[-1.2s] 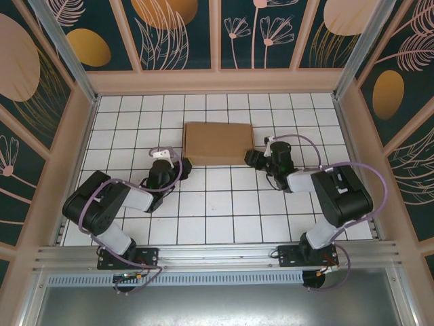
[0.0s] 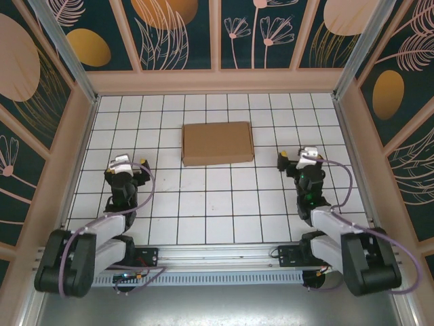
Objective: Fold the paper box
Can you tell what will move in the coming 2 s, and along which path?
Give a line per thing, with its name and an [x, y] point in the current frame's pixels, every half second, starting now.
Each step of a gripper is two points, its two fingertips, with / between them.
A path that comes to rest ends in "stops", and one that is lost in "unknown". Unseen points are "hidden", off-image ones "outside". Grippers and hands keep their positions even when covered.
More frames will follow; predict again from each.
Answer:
robot's left gripper: [116, 165]/[140, 160] [114, 149]/[139, 145] stops
robot's right gripper: [285, 151]/[310, 153] [294, 145]/[317, 148] stops

